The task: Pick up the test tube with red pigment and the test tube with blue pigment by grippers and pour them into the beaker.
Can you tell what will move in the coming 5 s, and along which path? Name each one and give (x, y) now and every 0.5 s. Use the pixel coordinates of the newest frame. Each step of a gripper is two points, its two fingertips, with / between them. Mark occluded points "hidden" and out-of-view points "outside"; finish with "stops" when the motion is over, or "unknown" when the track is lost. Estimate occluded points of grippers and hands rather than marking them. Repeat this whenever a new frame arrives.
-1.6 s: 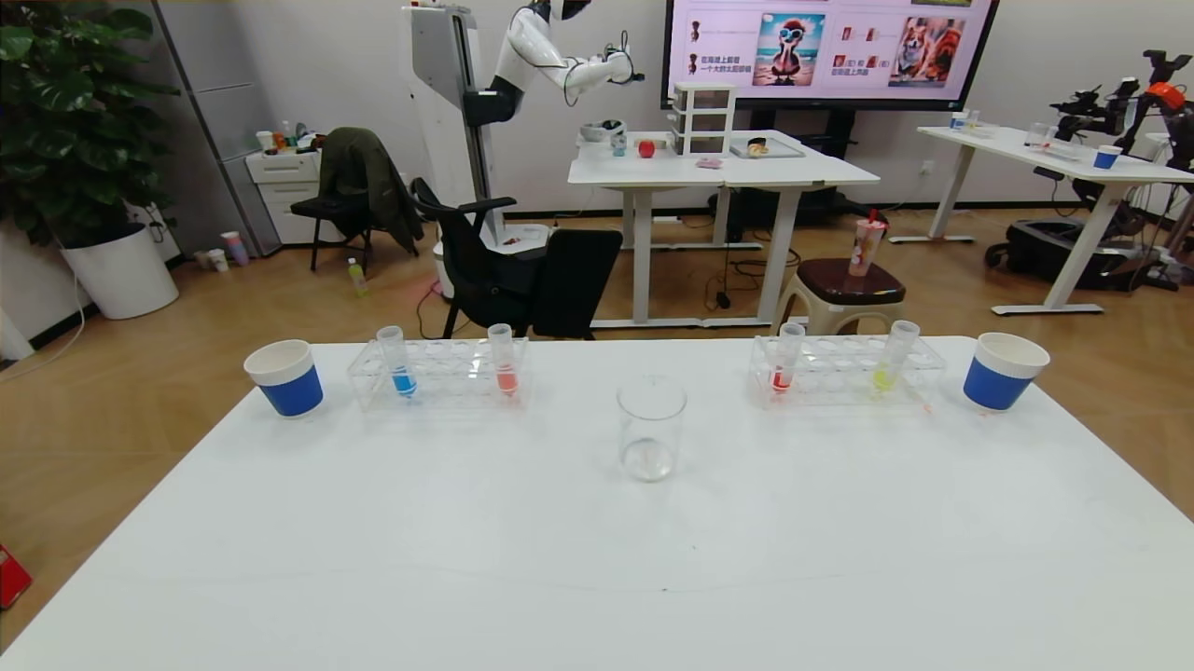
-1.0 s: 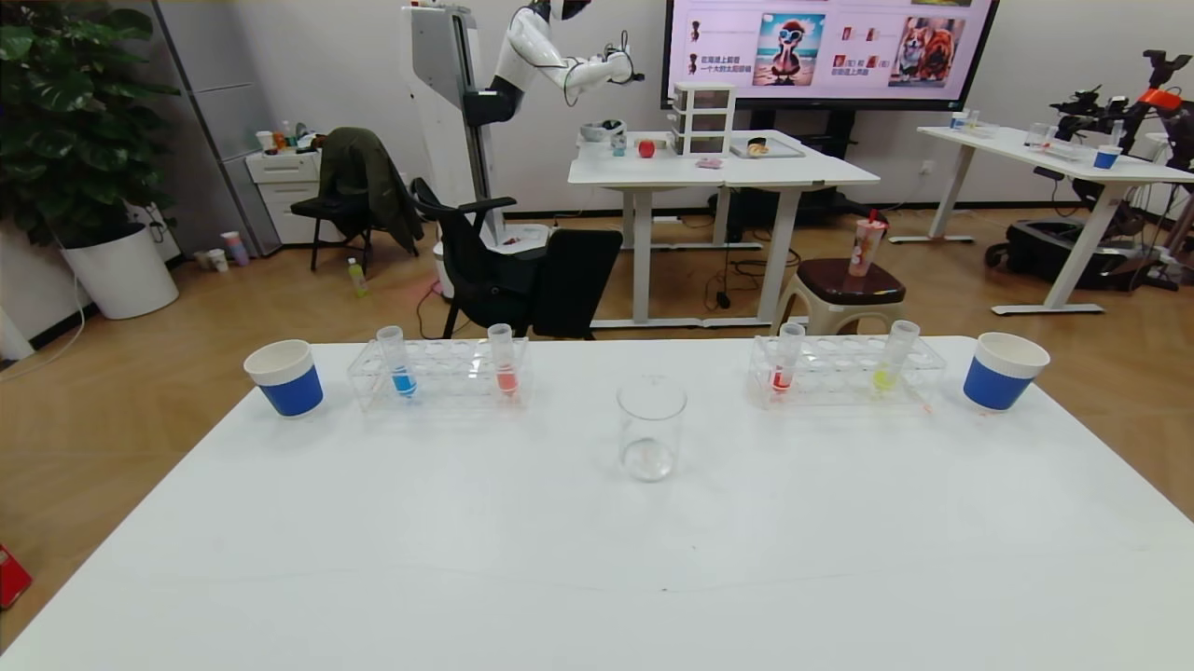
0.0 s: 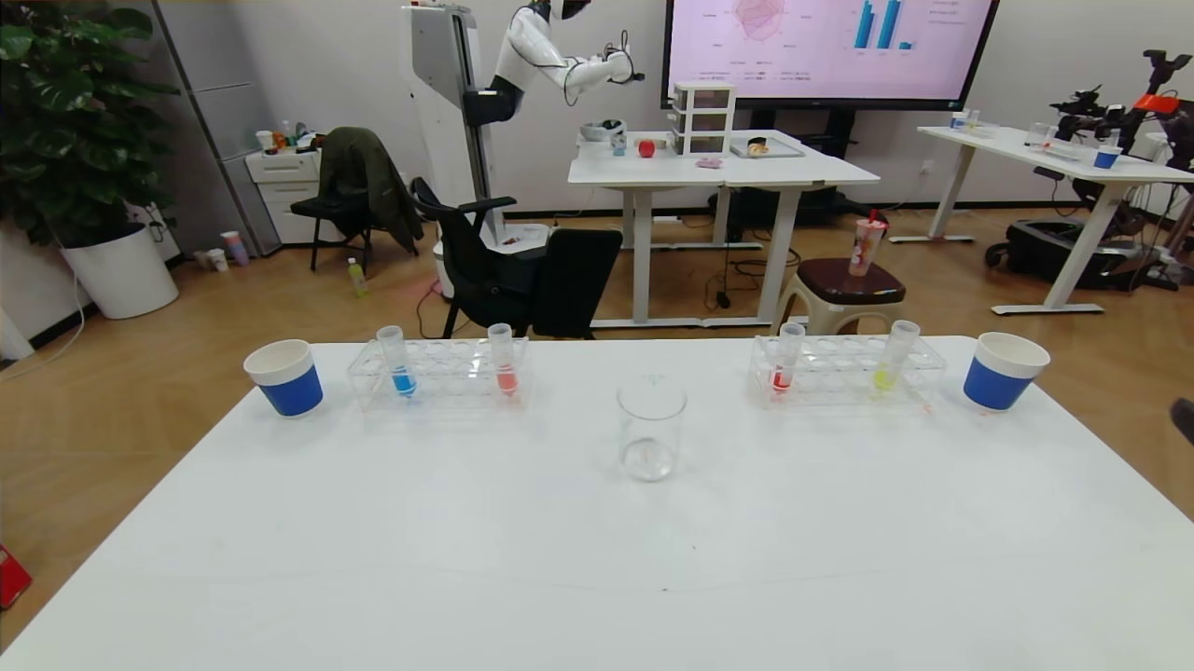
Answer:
test tube with red pigment: (785, 362) (785, 362) (785, 362) (785, 362) (785, 362) (786, 362) (787, 362) (791, 339) (792, 301) (751, 287) (715, 301)
robot's right gripper: (1184, 390)/outside (929, 315)/(1026, 301) (815, 340)/(894, 327) (781, 357)/(853, 347) (759, 329)/(826, 323) (754, 328)/(818, 322) (779, 324)/(796, 322) (787, 303)/(805, 301) (799, 243)/(818, 241) (736, 249)/(753, 238) (682, 280)/(695, 262)

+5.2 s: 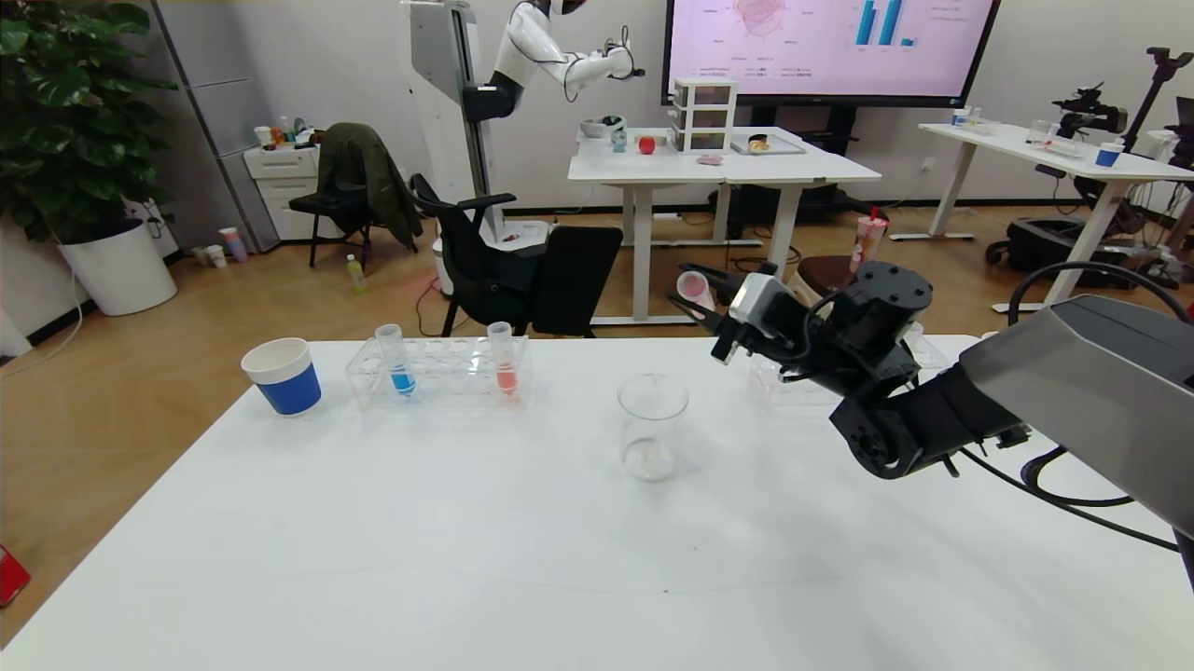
test tube with red pigment: (703, 304) (686, 315) (673, 323) (670, 325) (671, 327) (672, 330) (675, 326) (685, 308) (735, 250) (802, 229) (860, 247)
robot's right gripper: (671, 281)/(684, 261) (656, 303)/(666, 281) (640, 319)/(648, 297) (640, 328)/(646, 309) (641, 339)/(646, 321) (642, 338)/(646, 322) (646, 333)/(650, 319) (650, 325)/(654, 310) (705, 210)/(720, 190) (792, 196)/(813, 190) (838, 217)/(859, 214)

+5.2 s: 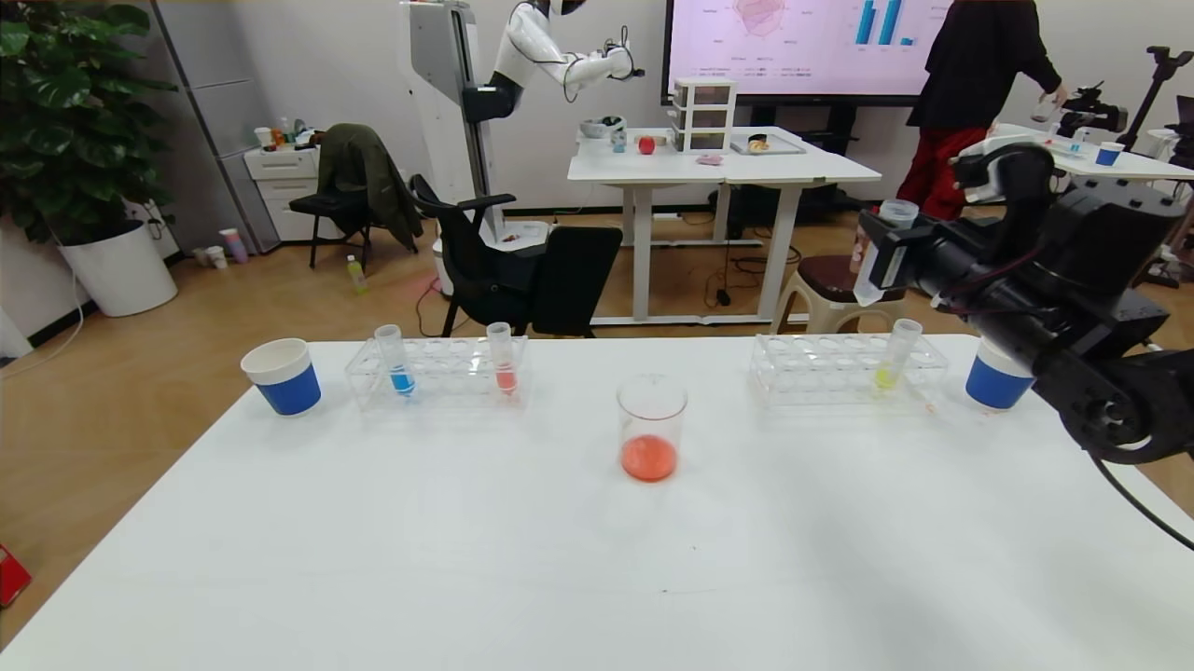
test tube with red pigment: (882, 254) (1035, 245) (1062, 281) (1034, 322) (1016, 346) (1015, 356) stops
robot's right gripper: (869, 207)/(891, 205) (1032, 189)/(1058, 190) (1052, 238)/(1076, 240) (1028, 285)/(1050, 287) (981, 308)/(1060, 317) (946, 266)/(1027, 272) (903, 218)/(992, 218) (1154, 113)/outside outside outside outside

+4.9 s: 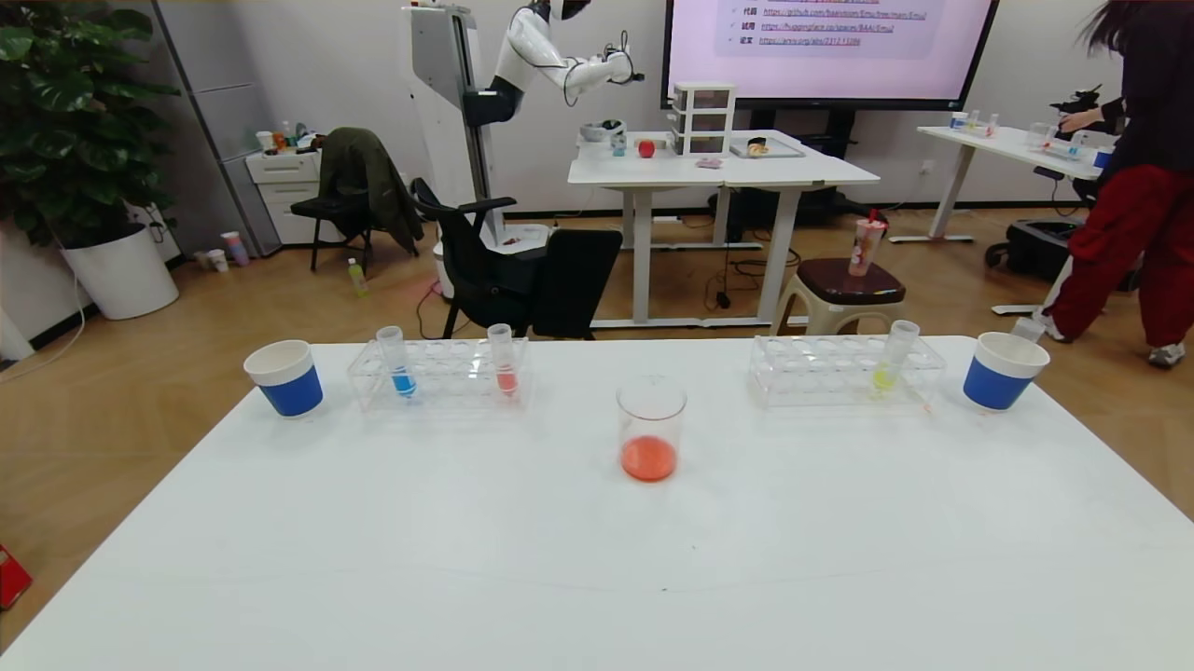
robot's left gripper: outside outside outside (16, 344)/(162, 353) (245, 311)/(344, 313) (316, 365)/(397, 364) (345, 361)/(419, 359) (363, 342)/(431, 340) stops

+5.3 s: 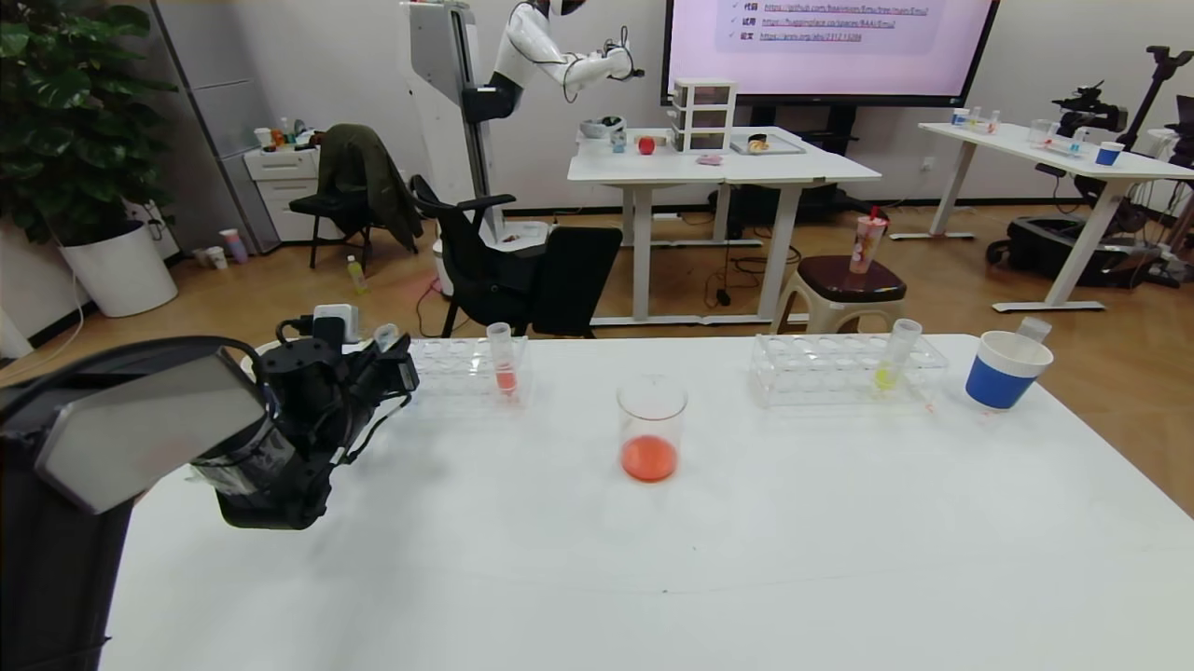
test tube with blue pigment: (395, 365) (392, 353) (402, 308) (413, 260) (494, 269) (580, 282) (607, 310) (625, 318) (627, 320) (627, 315) (628, 308)
robot's left gripper: (389, 338)/(402, 338) (385, 327)/(403, 326) (373, 282)/(392, 281) (412, 223)/(432, 224) (535, 201)/(554, 213) (609, 246)/(622, 266) (640, 293)/(647, 315) (659, 309)/(661, 329) (657, 317)/(657, 335) stops

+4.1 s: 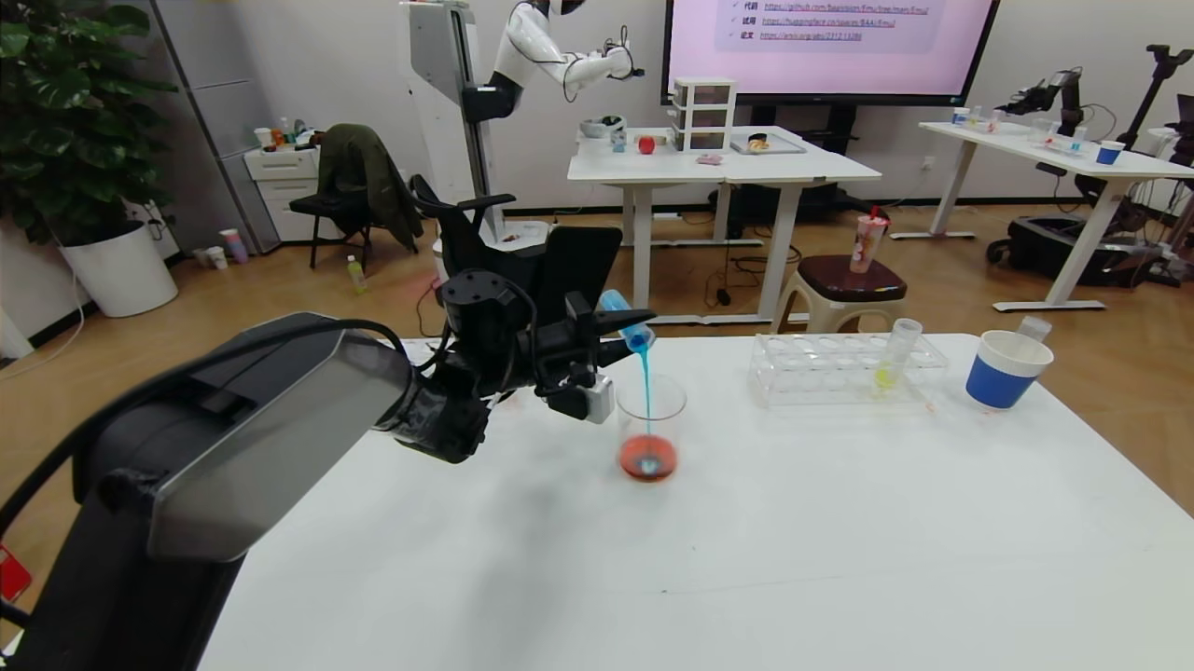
test tube with blue pigment: (627, 321) (628, 314) (628, 307) (622, 272) (590, 242) (556, 265) (426, 264) (274, 274) (229, 305) (260, 335) (275, 354)
robot's left gripper: (655, 316)/(655, 334) (657, 318)/(655, 334) (662, 319)/(660, 335) (655, 252)/(660, 274) (604, 193)/(626, 203) (556, 254)/(579, 255) (416, 227)/(438, 226) (216, 250)/(240, 246) (222, 278)/(243, 273) (258, 318)/(278, 314) (252, 332)/(294, 323)

